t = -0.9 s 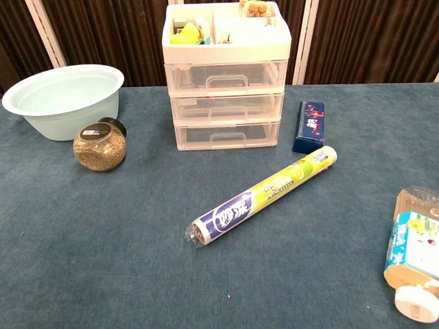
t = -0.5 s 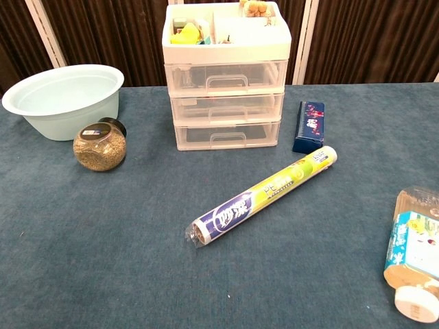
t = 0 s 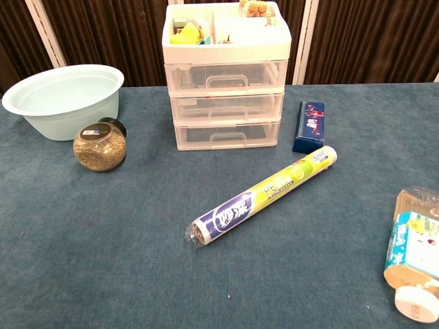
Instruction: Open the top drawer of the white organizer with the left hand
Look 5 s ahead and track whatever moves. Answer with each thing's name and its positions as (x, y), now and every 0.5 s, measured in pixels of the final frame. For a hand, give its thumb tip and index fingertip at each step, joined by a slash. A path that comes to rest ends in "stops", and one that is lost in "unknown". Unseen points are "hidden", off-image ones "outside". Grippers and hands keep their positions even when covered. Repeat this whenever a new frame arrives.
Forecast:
left robot hand: outside outside (39, 123)/(64, 107) (136, 115)/(153, 105) (192, 105)/(200, 96) (222, 97)/(225, 85) (232, 96)/(232, 82) (231, 104)/(232, 89) (235, 99)/(234, 85) (245, 100)/(245, 87) (256, 104)/(258, 90)

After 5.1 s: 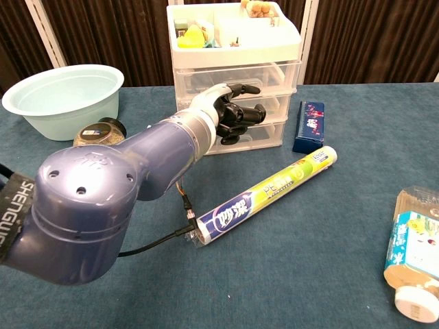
clear plastic top drawer: (234, 70) (235, 75) (235, 75) (235, 75) (235, 75) (235, 75) (239, 80) (241, 86) (247, 93) (251, 98) (251, 98)
left robot hand: (259, 105)/(260, 91) (248, 113)/(256, 101) (233, 118)/(250, 108) (219, 81)/(240, 69) (204, 78)/(221, 65) (193, 92)/(209, 87) (205, 100)/(219, 103) (209, 105)/(225, 109) (217, 109)/(235, 113) (220, 116)/(240, 102) (207, 123)/(226, 56)

